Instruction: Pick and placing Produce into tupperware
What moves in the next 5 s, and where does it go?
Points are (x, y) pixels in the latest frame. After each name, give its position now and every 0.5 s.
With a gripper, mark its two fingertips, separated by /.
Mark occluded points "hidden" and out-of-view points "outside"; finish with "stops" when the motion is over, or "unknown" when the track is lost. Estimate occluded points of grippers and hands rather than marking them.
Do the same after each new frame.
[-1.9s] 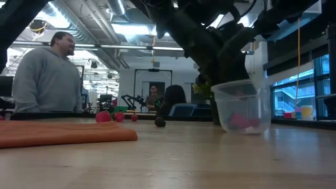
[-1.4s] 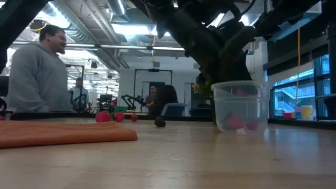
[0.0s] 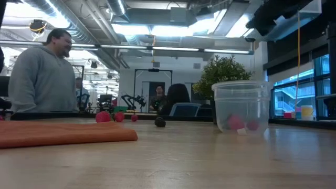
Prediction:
blackberry: (160, 122) (160, 122) (160, 122) (160, 122) (160, 122) (160, 122) (162, 101) (172, 55) (181, 20) (183, 12) (184, 8)
robot's left gripper: outside (154, 13)/(159, 5) (158, 69)/(159, 66) (162, 108)/(160, 109) (160, 125)/(158, 127) (160, 127)/(159, 128) (164, 105)/(164, 106) (177, 36)/(179, 36) (183, 21)/(185, 20) (185, 14)/(187, 12) (187, 9)/(188, 8)
robot's right gripper: (255, 15)/(246, 26) outside/(237, 9) (229, 7)/(226, 16) (217, 32)/(216, 39) (210, 26)/(209, 35) (210, 26)/(209, 35) (208, 24)/(210, 37) (197, 8)/(199, 22) (186, 10)/(188, 25) (184, 6)/(186, 21) (185, 2)/(185, 14)

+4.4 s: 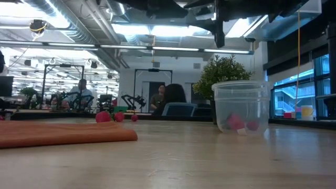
blackberry: (183, 12) (184, 8) (185, 6) (185, 4) (185, 2) (185, 2) (186, 2) (188, 8) (205, 32) (232, 61) (244, 77)
robot's left gripper: (185, 15)/(187, 13) (186, 11)/(188, 10) (188, 8)/(189, 7) (189, 4)/(190, 3) (189, 2)/(191, 1) (189, 0)/outside outside (187, 15)/(189, 13) (164, 56)/(167, 54) (140, 76)/(146, 73) (138, 77)/(147, 73)
robot's right gripper: (184, 7)/(186, 22) (185, 2)/(185, 15) (185, 1)/(185, 12) outside/(185, 9) outside/(184, 6) outside/(184, 3) outside/(184, 2) outside/(184, 7) (202, 35)/(201, 42) (233, 60)/(230, 65) (244, 76)/(239, 79)

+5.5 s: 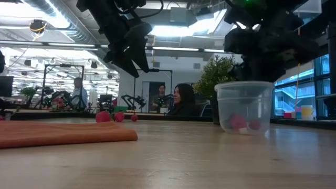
blackberry: (253, 92) (256, 119) (258, 124) stops
large red strawberry: (103, 118) (103, 118) (103, 118) (103, 118) (104, 118) (104, 118) (105, 118) (131, 88) (163, 52) (185, 27) (187, 24)
robot's left gripper: (138, 77)/(147, 72) (138, 77)/(147, 72) (124, 84)/(135, 79) (102, 88)/(119, 84) (96, 111)/(114, 110) (96, 123)/(115, 123) (101, 122)/(111, 123) (117, 113)/(125, 112) (180, 41)/(184, 36) (188, 29)/(192, 27) (189, 28)/(192, 26)
robot's right gripper: (247, 102)/(242, 103) (250, 102)/(241, 104) (231, 60)/(221, 68) (225, 28)/(220, 38) (227, 26)/(221, 36) (232, 38)/(226, 47) (233, 39)/(226, 47) (233, 39)/(229, 49) (214, 17)/(215, 34) (199, 9)/(201, 25) (196, 3)/(199, 24)

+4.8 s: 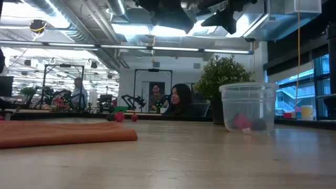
large red strawberry: (186, 25) (188, 22) (190, 19) (192, 20) (196, 23) (204, 27) (236, 35) (246, 67) (246, 98) (246, 117) (246, 117)
robot's left gripper: (188, 29)/(192, 27) (190, 25)/(194, 24) (192, 21)/(195, 21) (190, 21)/(193, 22) (190, 22)/(194, 22) (175, 40)/(184, 36) (160, 52)/(170, 47) (160, 53)/(172, 45) (160, 51)/(172, 42) (107, 69)/(120, 62) (32, 61)/(39, 60)
robot's right gripper: (199, 9)/(201, 25) (193, 6)/(199, 28) (177, 14)/(184, 35) (179, 18)/(182, 28) (179, 18)/(182, 28) (194, 25)/(197, 34) (229, 38)/(226, 46) (239, 71)/(236, 75) (249, 86)/(243, 91) (249, 83)/(242, 90) (230, 54)/(223, 63)

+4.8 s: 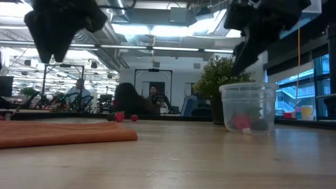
orange cloth: (62, 133) (62, 133) (62, 133) (59, 132) (63, 130) (68, 129) stops
robot's left gripper: (46, 63)/(58, 62) outside outside outside outside outside/(7, 111) outside/(2, 109) outside outside outside outside
robot's right gripper: (237, 66)/(230, 74) (224, 47)/(218, 58) (221, 44)/(215, 54) (219, 41)/(213, 53) (214, 39)/(210, 51) (214, 40)/(209, 51) (209, 43)/(207, 54) stops

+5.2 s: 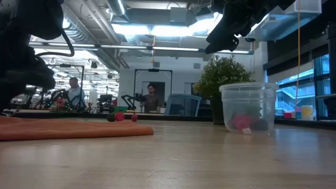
small dark berry: hidden hidden (141, 40) (178, 8) (180, 3) hidden hidden hidden hidden hidden (231, 64)
robot's left gripper: outside (64, 86)/(64, 86) (153, 44)/(153, 44) (179, 17)/(179, 17) (183, 6)/(183, 6) outside outside outside outside (168, 38)/(172, 34) (156, 49)/(161, 43)
robot's right gripper: (208, 42)/(206, 52) (208, 42)/(208, 55) (196, 20)/(195, 34) outside/(186, 12) outside/(182, 1) outside outside outside outside (191, 4)/(191, 10) (220, 51)/(219, 56)

